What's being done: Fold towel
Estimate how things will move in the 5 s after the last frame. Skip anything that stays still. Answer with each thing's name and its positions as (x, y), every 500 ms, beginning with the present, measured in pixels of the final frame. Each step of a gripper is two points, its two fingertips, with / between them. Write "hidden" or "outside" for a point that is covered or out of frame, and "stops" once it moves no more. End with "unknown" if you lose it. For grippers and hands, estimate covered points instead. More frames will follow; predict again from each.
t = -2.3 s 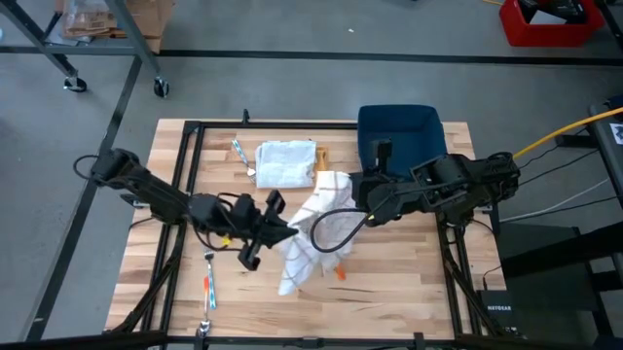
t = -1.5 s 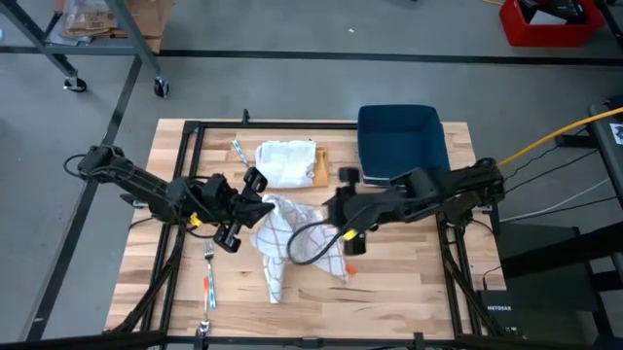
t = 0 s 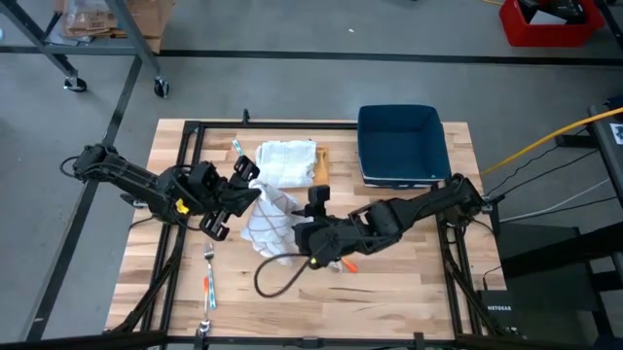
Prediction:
robot's left gripper: (259, 191)/(259, 191) (259, 191)/(259, 191) (259, 192)/(259, 192) (260, 192)/(260, 192) (263, 194)/(263, 194) (256, 153)/(257, 161) (281, 172)/(285, 186) (282, 188)/(284, 201) (264, 242)/(260, 258) (274, 266)/(272, 279) (281, 232)/(284, 240)
robot's right gripper: (293, 226)/(293, 213) (284, 246)/(282, 231) (277, 248)/(275, 233) (277, 248)/(277, 235) (273, 243)/(273, 243) (271, 216)/(271, 216) (268, 191)/(268, 191) (283, 160)/(283, 160) (283, 149)/(283, 149) stops

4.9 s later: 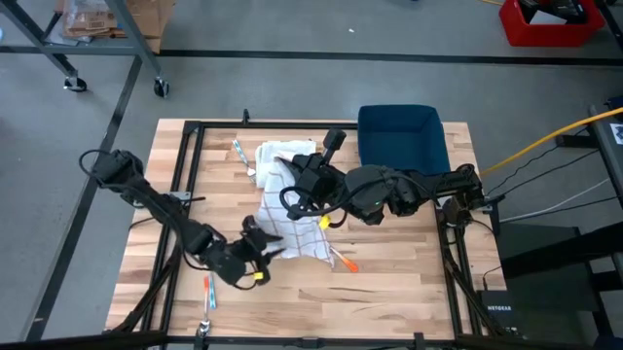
robot's left gripper: (284, 240)/(287, 249) (274, 206)/(277, 210) (288, 237)/(289, 240) (288, 252)/(292, 261) (297, 247)/(302, 255) (281, 242)/(288, 249) (257, 214)/(266, 219) (281, 225)/(285, 234) (284, 202)/(289, 212) (281, 192)/(288, 203) (264, 180)/(275, 189)
robot's right gripper: (279, 151)/(279, 151) (279, 152)/(279, 152) (279, 152)/(279, 152) (279, 152)/(279, 152) (278, 154)/(278, 154) (278, 154)/(278, 154) (278, 154)/(278, 154) (277, 154)/(277, 154) (271, 159)/(271, 159) stops

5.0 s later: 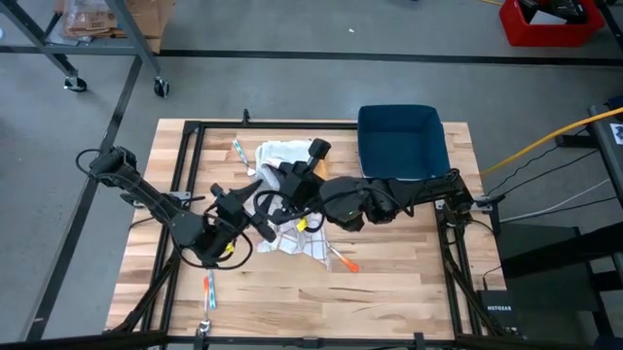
white checkered towel: (286, 216) (289, 220) (280, 203) (271, 189) (279, 200) (287, 211) (294, 220) (294, 221) (296, 221) (301, 220) (294, 225)
robot's left gripper: (264, 180)/(275, 189) (259, 171)/(271, 182) (251, 140)/(263, 150) (218, 122)/(232, 133) (215, 149)/(223, 162) (211, 205)/(213, 222) (242, 260)/(244, 272) (272, 267)/(277, 274) (278, 224)/(287, 227) (286, 193)/(295, 197) (273, 158)/(282, 164)
robot's right gripper: (267, 160)/(267, 160) (272, 181)/(272, 180) (279, 222)/(279, 222) (284, 201)/(284, 201) (300, 175)/(300, 175) (306, 163)/(306, 163) (304, 165)/(304, 165) (302, 166)/(302, 166) (315, 187)/(315, 187) (310, 220)/(310, 220) (289, 237)/(289, 237)

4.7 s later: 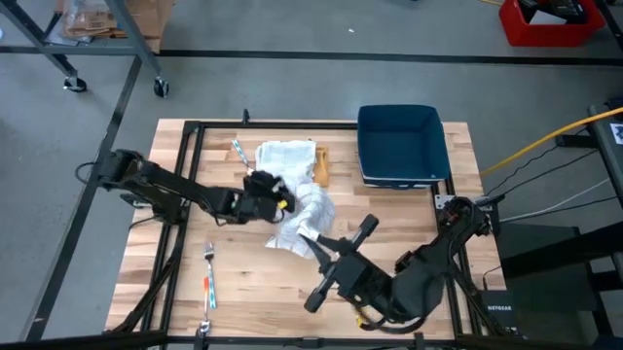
white checkered towel: (303, 220) (289, 228) (283, 232) stops
robot's left gripper: (283, 178)/(293, 183) (264, 156)/(272, 164) (263, 206)/(263, 218) (269, 220)/(269, 233) (274, 212)/(278, 226) (270, 205)/(275, 217) (261, 194)/(269, 204) (265, 201)/(272, 210) (265, 205)/(273, 213) (275, 207)/(281, 215) (277, 213)/(279, 216)
robot's right gripper: (301, 230)/(301, 230) (285, 229)/(285, 229) (271, 202)/(271, 202) (269, 185)/(269, 184) (269, 186)/(269, 186) (269, 185)/(269, 185) (268, 186)/(268, 186) (264, 189)/(264, 189) (259, 192)/(259, 192) (257, 192)/(257, 192) (261, 189)/(261, 189)

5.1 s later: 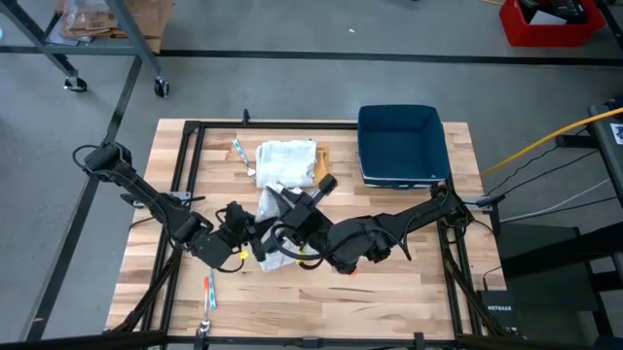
white checkered towel: (283, 228) (278, 234) (265, 245) (274, 234) stops
robot's left gripper: (277, 217)/(278, 218) (263, 251)/(263, 252) (247, 260)/(247, 260) (250, 227)/(252, 237) (236, 218)/(241, 227) (263, 242)/(267, 251) (275, 239)/(280, 246) (268, 237)/(274, 244) (263, 231)/(266, 234) (269, 245)/(271, 248) (270, 244)/(271, 245)
robot's right gripper: (268, 185)/(268, 185) (301, 181)/(302, 181) (297, 187)/(297, 187) (299, 187)/(299, 187) (302, 184)/(302, 184) (302, 181)/(302, 181) (300, 182)/(300, 182) stops

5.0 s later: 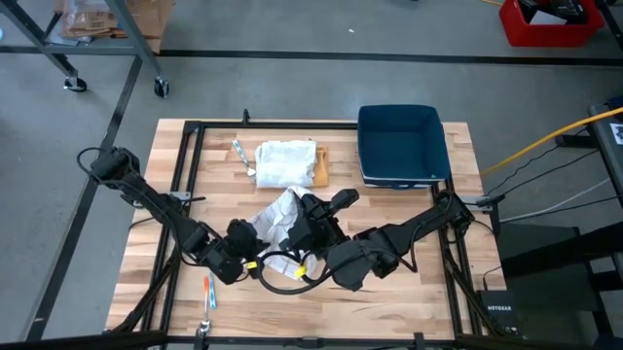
white checkered towel: (279, 233) (279, 235) (279, 236) (279, 237) (279, 237) (279, 236) (281, 218) (291, 170) (292, 121) (290, 115) (293, 127)
robot's left gripper: (270, 244)/(271, 245) (249, 223)/(250, 223) (248, 223)/(248, 224) (252, 230)/(257, 237) (249, 239)/(253, 244) (250, 246)/(250, 246) (248, 214)/(248, 214) (229, 144)/(229, 144) (166, 52)/(166, 52) (146, 37)/(146, 37) (167, 67)/(167, 67)
robot's right gripper: (296, 184)/(296, 184) (298, 190)/(298, 190) (292, 194)/(293, 194) (292, 194)/(292, 194) (292, 195)/(292, 194) (293, 193)/(293, 193) (313, 163)/(313, 163) (369, 93)/(369, 92) (396, 47)/(396, 47) (409, 36)/(409, 36) (403, 67)/(403, 67)

